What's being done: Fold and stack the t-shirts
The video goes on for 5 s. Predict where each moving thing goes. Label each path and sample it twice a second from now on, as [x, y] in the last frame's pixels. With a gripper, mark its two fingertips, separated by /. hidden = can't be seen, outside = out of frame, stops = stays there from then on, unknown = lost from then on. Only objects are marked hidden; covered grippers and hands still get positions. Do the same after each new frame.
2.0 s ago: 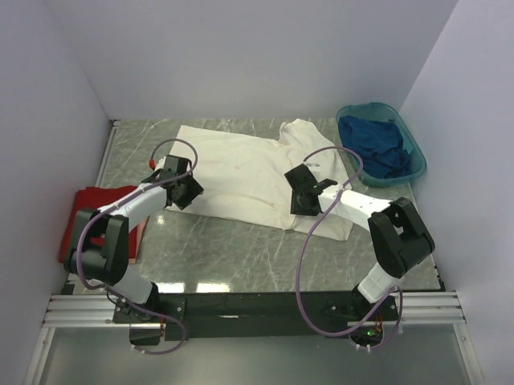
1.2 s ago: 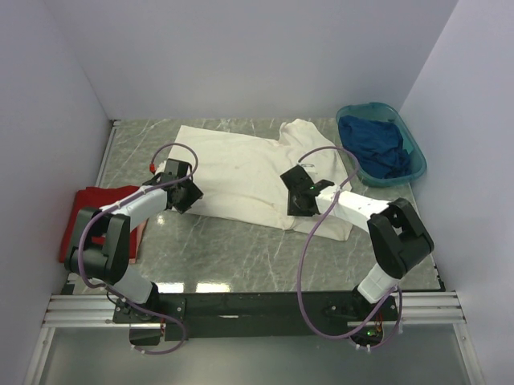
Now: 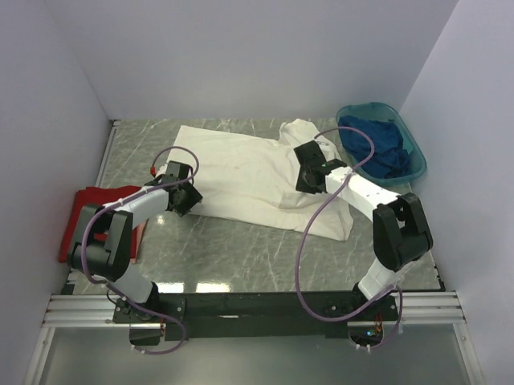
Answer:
robot's right gripper: [304, 190]/[304, 190] [306, 186]/[306, 186] [305, 178]/[305, 178] [311, 176]/[320, 180] [325, 185]/[334, 190] [320, 187]/[327, 192] [322, 193]/[322, 193] [322, 194]/[322, 194] [321, 192]/[328, 196] [323, 196]/[323, 196] [331, 190]/[331, 190]

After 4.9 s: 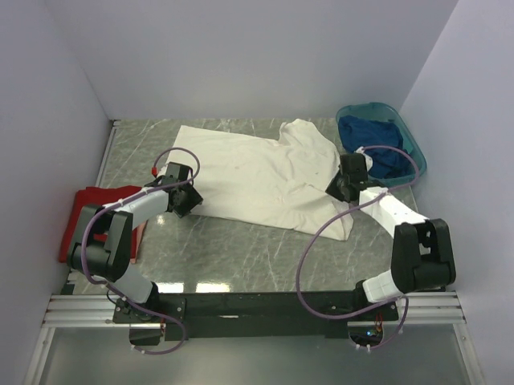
robot's left gripper: [190, 211]/[200, 203] [190, 211]/[200, 203] [190, 211]/[200, 203] [190, 211]/[200, 203] [190, 211]/[200, 203] [197, 207]/[209, 198] [249, 163]/[261, 158] [276, 181]/[288, 179] [284, 182]/[295, 181] [295, 184]/[295, 184] [288, 182]/[288, 182]
robot's right gripper: [330, 191]/[330, 191] [321, 203]/[326, 206] [323, 188]/[331, 192] [308, 194]/[317, 197] [311, 190]/[311, 190] [311, 181]/[312, 181] [312, 192]/[319, 195] [316, 204]/[316, 204] [315, 205]/[315, 205] [315, 205]/[315, 205] [315, 202]/[320, 205]

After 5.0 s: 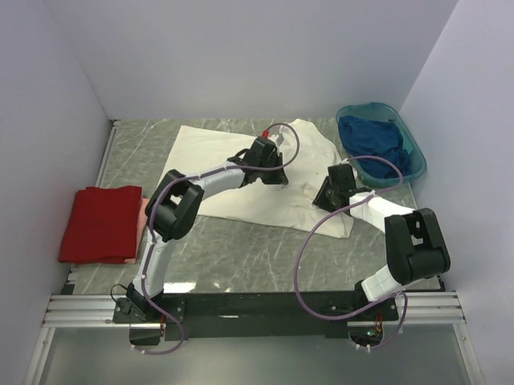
robot's left gripper: [288, 182]/[288, 182] [274, 200]/[274, 200] [273, 204]/[273, 204] [273, 204]/[273, 204] [273, 204]/[273, 204] [280, 185]/[280, 185] [278, 179]/[278, 179] [275, 180]/[276, 180] [251, 173]/[263, 172] [211, 194]/[218, 190] [201, 199]/[207, 195]
robot's right gripper: [315, 202]/[320, 205] [317, 198]/[322, 201] [319, 184]/[324, 187] [316, 193]/[321, 196] [315, 195]/[315, 195] [319, 182]/[319, 182] [322, 168]/[322, 168] [318, 164]/[318, 164] [317, 158]/[326, 162] [309, 197]/[317, 202] [314, 208]/[320, 214]

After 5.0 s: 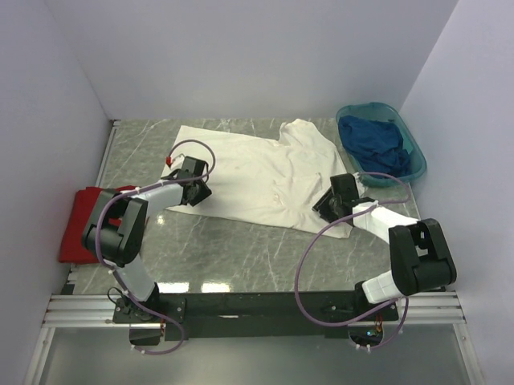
white t-shirt: [260, 178] [260, 181] [262, 194] [263, 200] stops
robot's left gripper: [201, 199]/[207, 195] [199, 206]/[204, 201] [205, 227]/[211, 220] [193, 241]/[201, 233] [184, 179]/[192, 171] [175, 157]/[180, 152] [173, 158]/[178, 154] [171, 161]/[176, 157] [169, 160]/[175, 155] [168, 153]/[175, 149] [170, 156]/[175, 153]
robot's right gripper: [314, 209]/[321, 215] [326, 214]/[331, 221] [339, 223]/[344, 230] [347, 233]/[353, 240] [329, 178]/[335, 183] [309, 151]/[315, 154] [305, 150]/[311, 153] stops

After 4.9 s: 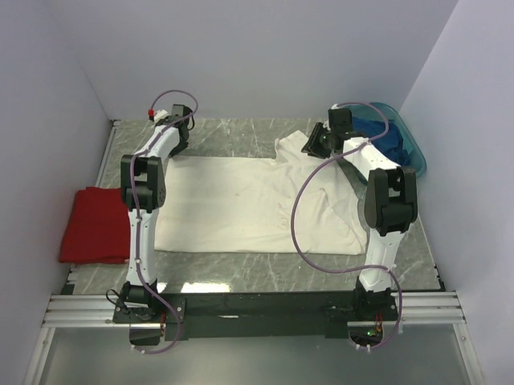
robot's left gripper: [170, 156]/[175, 152] [171, 157]/[171, 157] [170, 162]/[170, 162] [170, 164]/[170, 164] [171, 164]/[171, 164] [172, 165]/[172, 165] [172, 166]/[172, 166] [168, 158]/[168, 158] [167, 153]/[167, 153] [167, 152]/[167, 152] [164, 157]/[164, 157]
robot's right gripper: [303, 151]/[307, 153] [305, 144]/[309, 146] [308, 138]/[315, 141] [303, 141]/[313, 146] [304, 142]/[313, 147] [302, 145]/[306, 148] [301, 149]/[301, 149] [315, 141]/[315, 141] [319, 138]/[319, 138] [323, 138]/[323, 138] [330, 153]/[330, 153]

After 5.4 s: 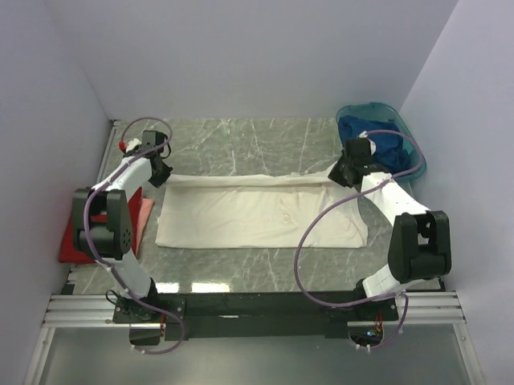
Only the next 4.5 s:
robot's left gripper: [163, 181]/[163, 181] [162, 190]/[162, 190] [162, 200]/[162, 200] [161, 197]/[161, 197] [161, 204]/[161, 204] [158, 201]/[161, 196] [198, 197]/[200, 195] [204, 199]/[207, 197] stops
robot's right gripper: [333, 177]/[333, 177] [331, 191]/[331, 191] [332, 196]/[332, 196] [333, 197]/[333, 197] [329, 209]/[329, 209] [319, 203]/[324, 206] [296, 182]/[302, 183] [296, 184]/[304, 185] [290, 187]/[298, 188] [296, 190]/[296, 190]

